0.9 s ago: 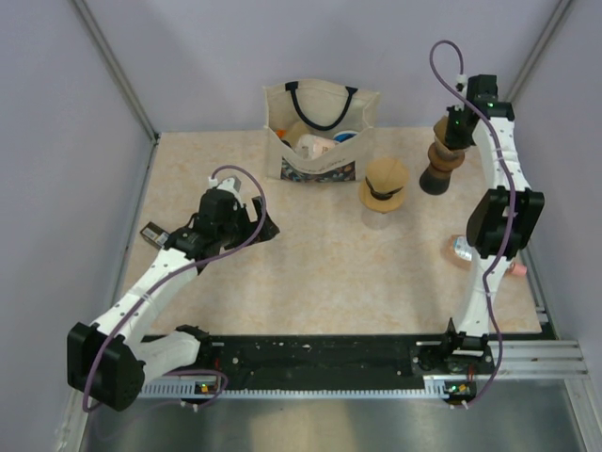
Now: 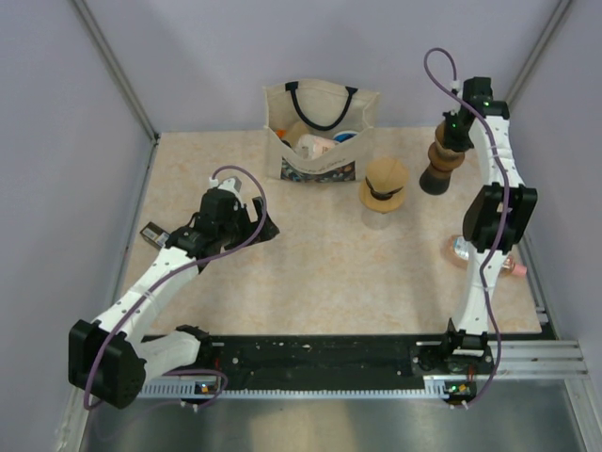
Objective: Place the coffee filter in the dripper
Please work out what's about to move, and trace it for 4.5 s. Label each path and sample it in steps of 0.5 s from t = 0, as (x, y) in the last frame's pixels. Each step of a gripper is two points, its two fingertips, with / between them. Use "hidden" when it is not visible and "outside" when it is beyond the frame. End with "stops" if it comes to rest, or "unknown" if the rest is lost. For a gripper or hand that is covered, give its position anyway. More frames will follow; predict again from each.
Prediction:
robot's left gripper: (248, 238)/(277, 230) (248, 238)/(276, 230) (245, 241)/(274, 234) (243, 241)/(272, 233) (243, 240)/(272, 232) (244, 240)/(272, 232) (244, 240)/(273, 233) (243, 241)/(272, 234) (243, 242)/(272, 234) (221, 242)/(251, 231)
robot's right gripper: (443, 153)/(444, 153) (441, 155)/(442, 155) (443, 156)/(443, 156) (441, 157)/(442, 157) (438, 155)/(439, 154) (438, 152)/(439, 152) (436, 150)/(441, 149) (438, 144)/(440, 144) (442, 127)/(450, 126) (456, 129)/(497, 133)

